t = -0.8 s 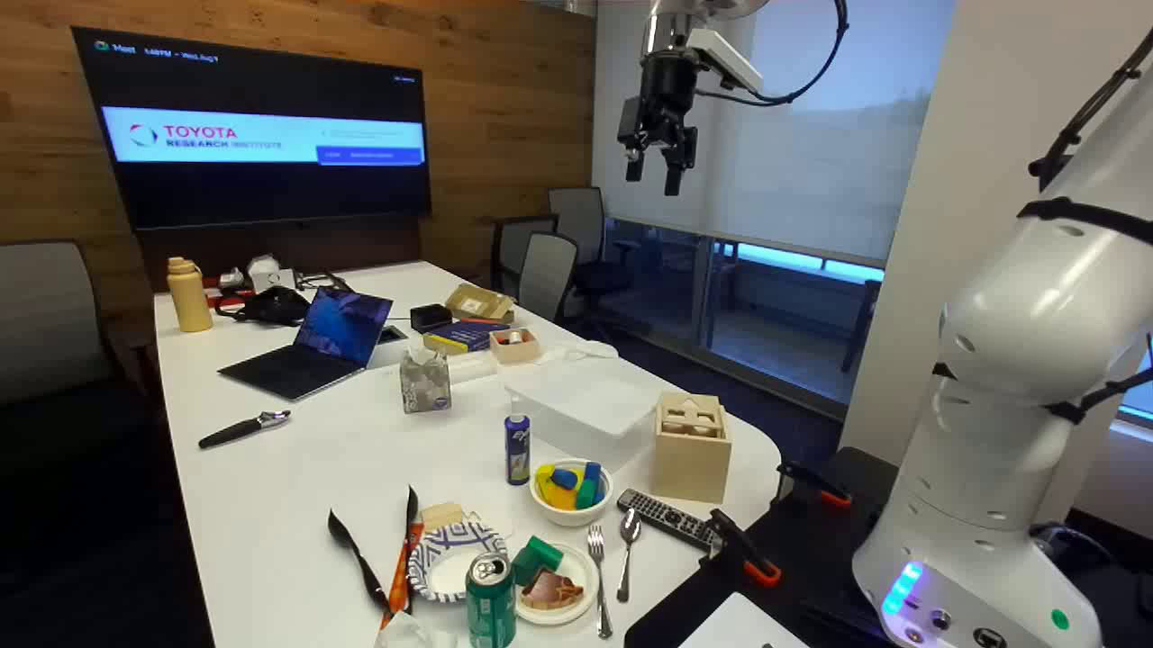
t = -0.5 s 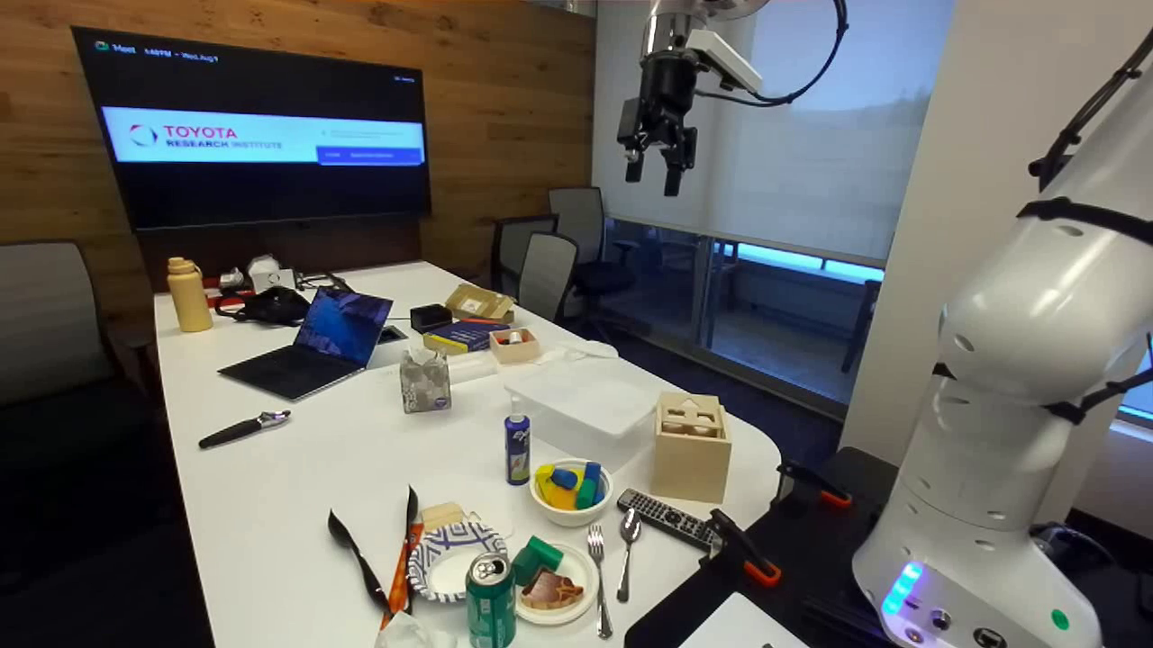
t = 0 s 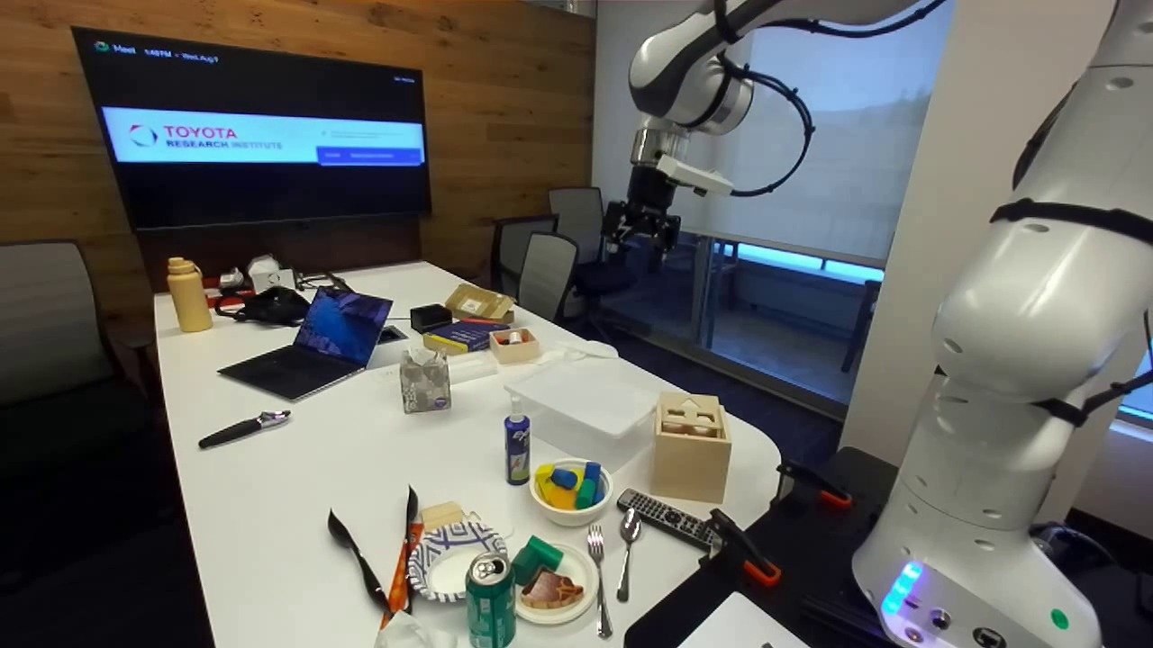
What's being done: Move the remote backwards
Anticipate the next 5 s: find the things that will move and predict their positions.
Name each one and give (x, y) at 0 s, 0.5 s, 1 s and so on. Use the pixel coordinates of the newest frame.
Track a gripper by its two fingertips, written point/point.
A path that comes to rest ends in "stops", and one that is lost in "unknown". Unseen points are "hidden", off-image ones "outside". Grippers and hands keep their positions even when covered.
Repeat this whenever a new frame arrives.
gripper: (650, 273)/(614, 267) (656, 357)/(618, 352) (677, 408)/(633, 395) (675, 428)/(629, 408) (677, 453)/(630, 431) (674, 468)/(637, 449) (665, 476)/(655, 470) (666, 492)/(666, 492) (670, 502)/(669, 502) (672, 508)/(671, 508) (673, 512)/(673, 512)

